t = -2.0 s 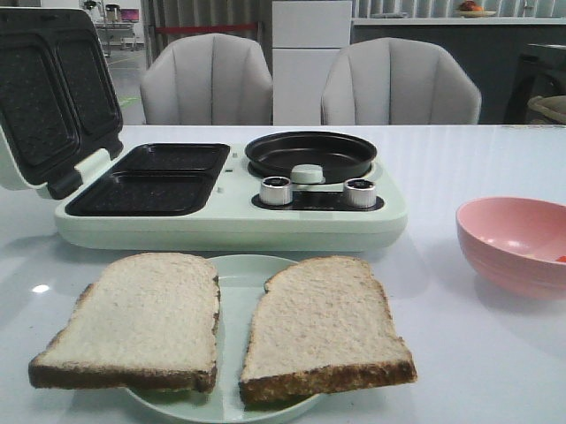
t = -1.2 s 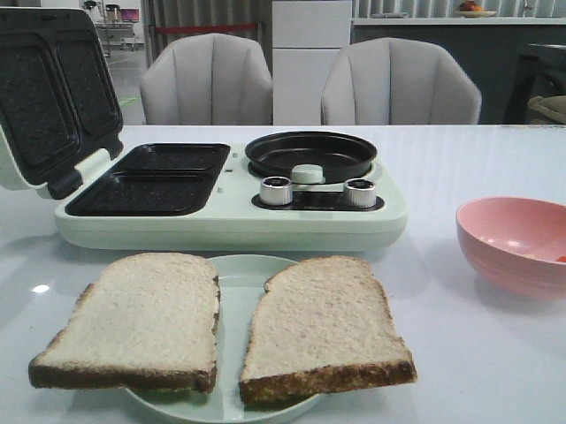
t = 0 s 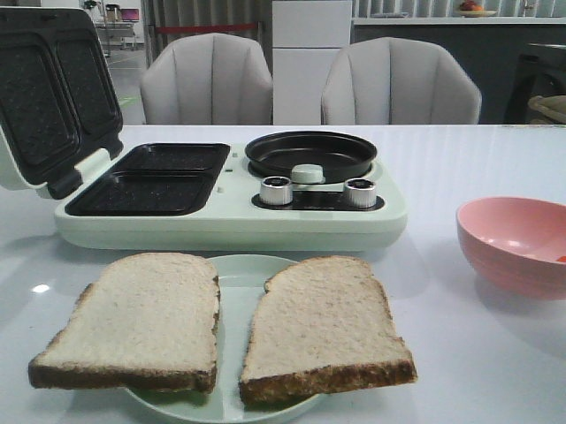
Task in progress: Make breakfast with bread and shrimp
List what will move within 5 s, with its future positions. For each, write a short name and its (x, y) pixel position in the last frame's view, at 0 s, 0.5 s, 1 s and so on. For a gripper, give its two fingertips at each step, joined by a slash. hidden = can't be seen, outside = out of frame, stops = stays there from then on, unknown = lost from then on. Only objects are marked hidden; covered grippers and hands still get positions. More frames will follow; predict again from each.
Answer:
pale bread slice: (136, 322) (136, 322) (136, 322) (136, 322) (138, 323) (144, 292) (126, 198) (130, 64) (147, 89) (165, 114) (179, 135)
robot's left gripper: outside outside outside (29, 316)/outside (87, 310)/(75, 406) (93, 331)/(89, 365) (45, 180)/(48, 211) (50, 30)/(58, 58) (123, 48)/(129, 66) (153, 109)/(156, 124) (153, 130)/(156, 147)

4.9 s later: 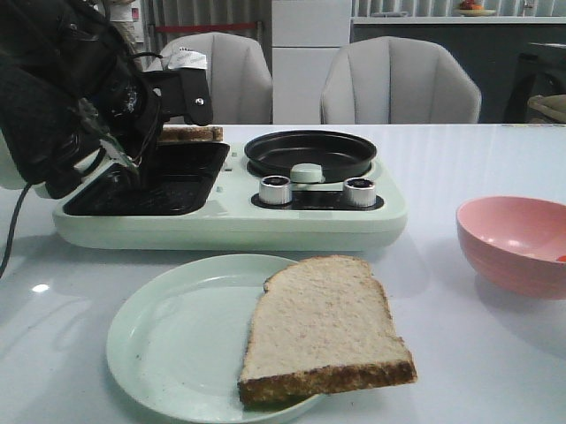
pale bread slice: (180, 134) (175, 141) (175, 145) stops
brown bread slice: (324, 329) (324, 329) (324, 329) (324, 329) (324, 329) (324, 329) (324, 329) (324, 329) (291, 254) (257, 177) (223, 100)
robot's left gripper: (154, 132)/(156, 146) (133, 113)/(139, 150) (109, 68)/(116, 119) (55, 67)/(101, 108) outside/(3, 147) outside outside stops
robot's right gripper: outside outside outside outside outside outside (404, 327)/(469, 353) (341, 304)/(396, 329) (342, 322)/(376, 337) (346, 240)/(372, 253) (241, 65)/(263, 82)

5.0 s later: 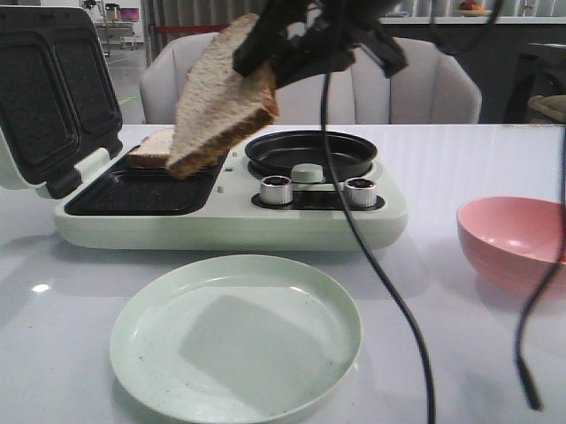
brown bread slice: (223, 99) (168, 140) (140, 167) (147, 175) stops
robot's right gripper: (239, 63)/(261, 79) (145, 108)/(164, 122) (140, 144)/(175, 165) (200, 53)/(238, 71) outside outside outside outside stops

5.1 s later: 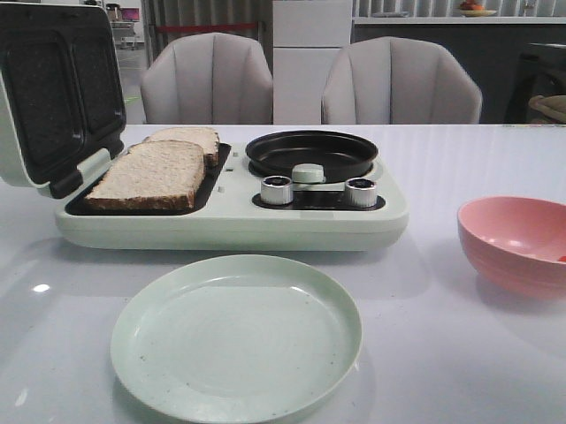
mint sandwich maker lid: (56, 96) (143, 148) (149, 160) stops
pink bowl: (524, 246) (524, 246) (524, 246) (524, 246) (524, 246) (524, 246) (521, 245) (518, 242) (491, 43) (403, 7) (345, 32)
orange shrimp: (550, 266) (550, 266) (550, 266) (550, 266) (550, 266) (550, 266) (548, 264) (544, 261) (501, 58) (411, 27) (356, 64)
orange shrimp: hidden hidden hidden hidden hidden hidden hidden (519, 256) (475, 53) (396, 25) (341, 65)
robot's left gripper: outside (69, 16)/(77, 9) outside (18, 93)/(23, 89) outside outside outside stops
robot's right gripper: outside outside outside outside outside outside outside outside (555, 27)/outside outside outside

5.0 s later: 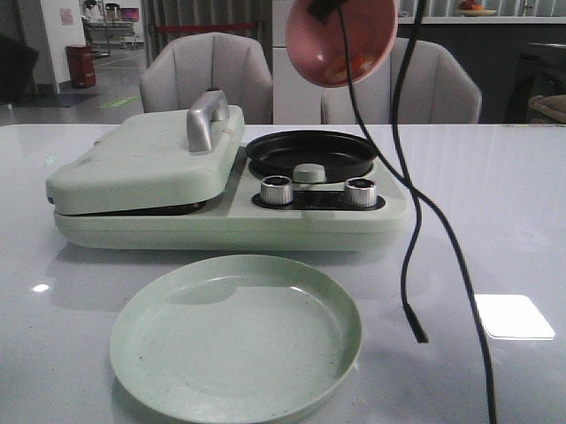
pink bowl: (341, 34) (322, 3) hidden (387, 38) (462, 145) (520, 235) (510, 248) stops
orange shrimp: (353, 67) (336, 39) (313, 160) stops
orange shrimp: (338, 68) (314, 37) (268, 151) (278, 164) stops

